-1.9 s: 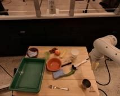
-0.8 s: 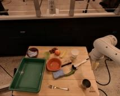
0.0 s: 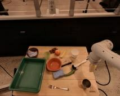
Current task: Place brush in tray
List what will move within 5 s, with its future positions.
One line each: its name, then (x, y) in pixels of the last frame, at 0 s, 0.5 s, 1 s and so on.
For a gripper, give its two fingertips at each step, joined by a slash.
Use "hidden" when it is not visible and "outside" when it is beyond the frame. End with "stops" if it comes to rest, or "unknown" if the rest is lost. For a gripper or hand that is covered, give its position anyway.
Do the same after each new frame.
robot's right gripper: (91, 71)/(88, 58) (90, 72)/(86, 60) (89, 73)/(85, 61) (89, 73)/(84, 61) (88, 73)/(83, 62) (88, 72)/(81, 62) (87, 72)/(81, 61) (88, 71)/(80, 62) (88, 71)/(80, 62) stops

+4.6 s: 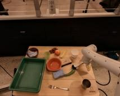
white dish brush with black bristles: (79, 64) (79, 64) (79, 65) (80, 65) (83, 66) (83, 66) (84, 65) (85, 64) (84, 64) (83, 65) (82, 66)
robot's right gripper: (89, 71)/(80, 62) (89, 71)/(81, 62) (89, 70)/(81, 63) (89, 70)/(82, 63) (86, 67)/(84, 66) (87, 65)/(86, 65) (88, 64)/(87, 63) (89, 63)/(88, 62) (89, 62)/(88, 62) (88, 63)/(87, 62) (86, 64)/(86, 64)

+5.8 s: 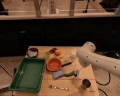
white dish brush with black bristles: (80, 70) (77, 71) (76, 72) (74, 73) (72, 74) (70, 74) (69, 75) (69, 75) (68, 76) (67, 77) (67, 77)
robot's right gripper: (84, 67)/(83, 66) (81, 68)/(81, 67) (80, 68)/(79, 68) (78, 69)/(77, 68) (76, 70)/(75, 69) (73, 70)/(72, 70) (72, 71)/(71, 70) (71, 71)/(70, 71) (70, 72)/(69, 71) (70, 72)/(68, 72) (69, 72)/(68, 72)

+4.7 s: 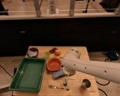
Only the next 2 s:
white dish brush with black bristles: (67, 77) (67, 77) (65, 76) (63, 76) (61, 74)
robot's right gripper: (70, 73)/(68, 72) (69, 73)/(67, 72) (67, 72)/(65, 71) (66, 71)/(64, 71) (65, 70)/(63, 70)

